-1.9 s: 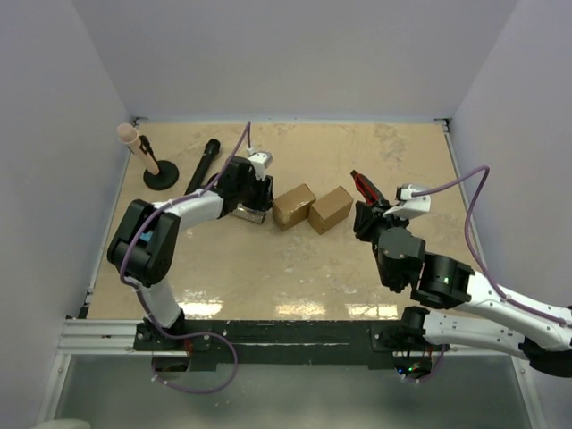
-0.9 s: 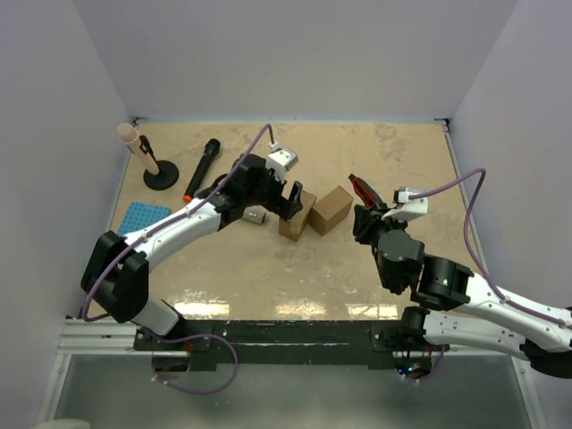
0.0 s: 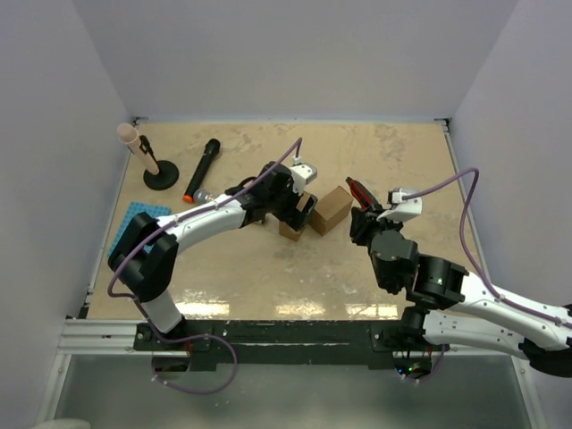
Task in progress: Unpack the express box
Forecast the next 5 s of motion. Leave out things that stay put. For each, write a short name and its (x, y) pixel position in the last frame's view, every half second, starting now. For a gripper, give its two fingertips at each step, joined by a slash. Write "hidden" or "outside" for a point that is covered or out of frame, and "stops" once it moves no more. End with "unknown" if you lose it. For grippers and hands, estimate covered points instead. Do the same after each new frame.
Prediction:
taped cardboard box: (298, 215) (290, 227) (279, 246) (278, 249) stops
red and black utility knife: (365, 197) (363, 197) (359, 198) (351, 203) (335, 211) (296, 229) (296, 237) (296, 240) stops
robot's left gripper: (285, 203)/(307, 221) (289, 213)/(298, 221) (271, 241)/(282, 250) (265, 243)/(286, 259) (264, 211)/(289, 230) (260, 189)/(279, 218) (278, 230)/(280, 264) (290, 241)/(288, 257) (291, 247)/(289, 255) (290, 252)/(288, 257) (290, 252)/(288, 257)
robot's right gripper: (355, 206)/(361, 207) (355, 207)/(361, 207) (350, 208)/(356, 208) (341, 215)/(347, 215) (327, 218)/(333, 217) (300, 240)/(305, 236) (303, 249)/(307, 244) (303, 253)/(307, 247) (302, 255)/(306, 249) (294, 260)/(306, 240) (291, 258)/(307, 233)

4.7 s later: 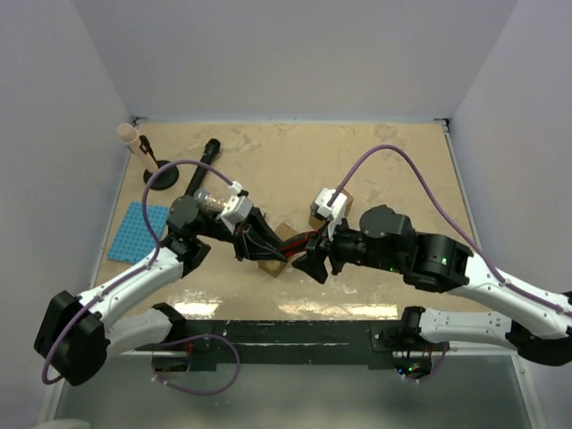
red and black utility knife: (299, 243) (299, 241) (299, 238) (301, 236) (304, 234) (307, 231) (309, 228) (320, 228) (333, 229) (332, 228) (327, 226)
robot's left gripper: (290, 252)/(288, 257) (291, 251)/(289, 256) (292, 251)/(290, 255) (292, 252)/(289, 257) (294, 249)/(292, 253) (296, 250)/(294, 254) (297, 250)/(295, 253) (297, 252)/(295, 254) (300, 236)/(286, 260) (282, 206)/(296, 228) (277, 217)/(296, 236)
robot's right gripper: (293, 261)/(307, 238) (292, 253)/(307, 228) (275, 236)/(290, 217) (273, 231)/(285, 216) (292, 233)/(304, 217) (283, 233)/(293, 220) (279, 231)/(286, 223) (277, 230)/(281, 226) (306, 221)/(311, 217) (317, 215)/(323, 212) (308, 212)/(315, 210)

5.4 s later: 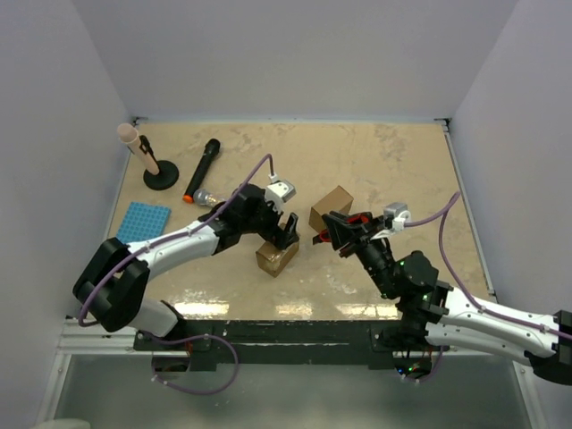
red and black utility knife: (342, 228) (340, 227) (338, 228) (333, 233) (325, 238) (324, 221) (329, 203) (338, 214) (331, 223) (325, 231) (325, 234)
robot's left gripper: (278, 220)/(298, 238) (279, 224)/(298, 244) (285, 232)/(296, 254) (287, 239)/(293, 262) (289, 243)/(292, 266) (289, 246)/(292, 266) (289, 245)/(293, 263) (289, 245)/(294, 264) (290, 243)/(296, 261) stops
robot's right gripper: (323, 214)/(329, 212) (319, 220)/(326, 217) (325, 214)/(332, 213) (327, 228)/(333, 227) (313, 230)/(320, 228) (313, 207)/(320, 206) (312, 186)/(319, 185) (317, 206)/(324, 204) (316, 210)/(322, 209) (309, 221)/(315, 219) (309, 224)/(316, 222)

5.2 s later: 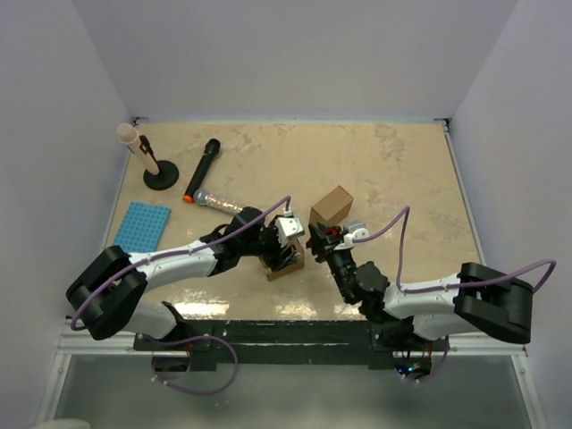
taped cardboard box: (282, 257) (283, 256) (284, 253) (284, 253) (285, 256) (285, 256) (285, 256) (285, 256) (284, 256) (287, 247) (283, 237)
red and black utility knife: (325, 235) (334, 230) (346, 225) (351, 225) (354, 226) (355, 227) (356, 228) (353, 228) (349, 228) (336, 224) (324, 224)
robot's left gripper: (290, 242)/(297, 260) (292, 239)/(301, 261) (285, 227)/(299, 253) (280, 212)/(300, 235) (259, 183)/(286, 193) (274, 222)/(290, 249) (280, 236)/(291, 264) (284, 245)/(294, 269) (288, 244)/(295, 261) (286, 235)/(294, 254) (281, 224)/(291, 243)
robot's right gripper: (310, 223)/(317, 221) (312, 218)/(319, 216) (331, 207)/(337, 206) (341, 206)/(347, 205) (342, 208)/(348, 207) (342, 209)/(349, 209) (343, 210)/(349, 209) (339, 211)/(345, 211) (337, 212)/(343, 211) (320, 205)/(327, 202) (299, 204)/(307, 199)

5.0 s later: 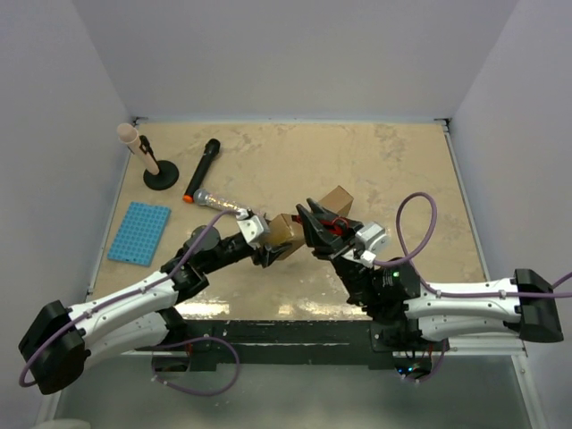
red and black utility knife: (324, 224) (299, 231) (290, 231) (292, 230) (292, 230) (292, 230) (293, 231) (296, 230) (300, 229) (302, 228) (304, 227)
robot's right gripper: (299, 204)/(306, 199) (272, 210)/(280, 204) (265, 212)/(272, 206) (267, 210)/(275, 204) (268, 209)/(276, 204) (268, 210)/(276, 204) (268, 209)/(276, 204) (270, 212)/(277, 206) (271, 213)/(279, 207) (276, 213)/(284, 208) (279, 213)/(287, 207)

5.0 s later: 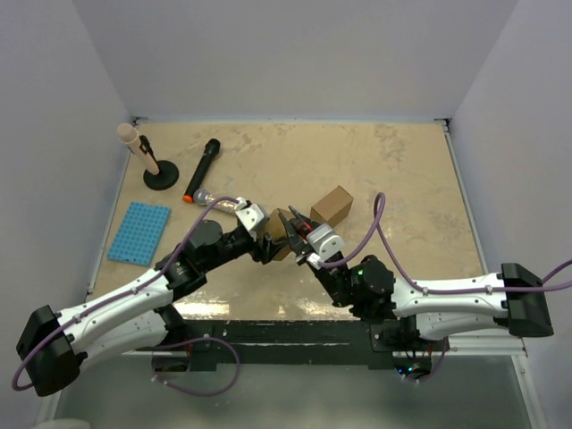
taped cardboard box: (281, 235) (282, 233) (276, 220) (282, 233) (289, 247) stops
red and black utility knife: (304, 227) (307, 227) (322, 230) (334, 231) (346, 231) (348, 232) (350, 233) (344, 238) (332, 247) (321, 253) (310, 258)
robot's left gripper: (276, 221)/(289, 238) (276, 220)/(289, 236) (268, 209)/(283, 222) (281, 220)/(296, 231) (281, 237)/(299, 241) (276, 237)/(305, 242) (277, 219)/(307, 227) (268, 216)/(298, 229) (272, 223)/(302, 234) (277, 229)/(304, 239) (279, 230)/(307, 240)
robot's right gripper: (279, 213)/(287, 207) (283, 214)/(290, 209) (295, 215)/(303, 210) (321, 213)/(329, 210) (328, 217)/(336, 214) (328, 218)/(336, 216) (333, 218)/(341, 216) (330, 221)/(337, 218) (306, 238)/(313, 232) (287, 256)/(292, 249) (282, 257)/(287, 249)

